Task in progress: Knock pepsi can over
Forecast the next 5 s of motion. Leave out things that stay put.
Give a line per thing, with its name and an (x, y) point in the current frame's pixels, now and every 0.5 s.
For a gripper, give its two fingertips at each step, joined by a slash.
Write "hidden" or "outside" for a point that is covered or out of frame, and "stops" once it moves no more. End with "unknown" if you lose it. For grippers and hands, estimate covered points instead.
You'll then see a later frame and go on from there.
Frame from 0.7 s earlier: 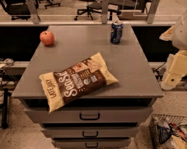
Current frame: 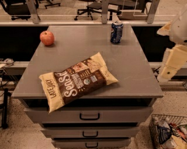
blue Pepsi can: (117, 32) (117, 32) (117, 32) (117, 32) (117, 32) (117, 32) (117, 32) (117, 32) (116, 32) (114, 30) (112, 26)
robot gripper: (161, 80)/(158, 32) (152, 62)/(151, 21) (145, 49)/(148, 12) (139, 41)/(145, 9) (129, 39)/(136, 12) (122, 38)/(133, 15) (117, 39)/(129, 18) (112, 39)/(124, 23) (111, 37)/(118, 26) (110, 34)/(114, 27) (109, 32)/(113, 24)

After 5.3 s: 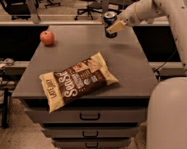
blue Pepsi can: (110, 25) (107, 29) (104, 36) (101, 42) (98, 47) (96, 51) (95, 53) stops
brown tortilla chip bag: (78, 81) (78, 81) (78, 81) (78, 81) (77, 81) (76, 81) (75, 83) (74, 86) stops
robot gripper: (107, 31)/(111, 22) (106, 36)/(108, 25) (105, 43)/(104, 32) (104, 49)/(101, 38) (102, 53)/(97, 42) (100, 56)/(94, 45) (101, 58)/(90, 42) (104, 60)/(87, 35) (111, 58)/(93, 31) (126, 56)/(110, 29) (140, 49)/(128, 18)

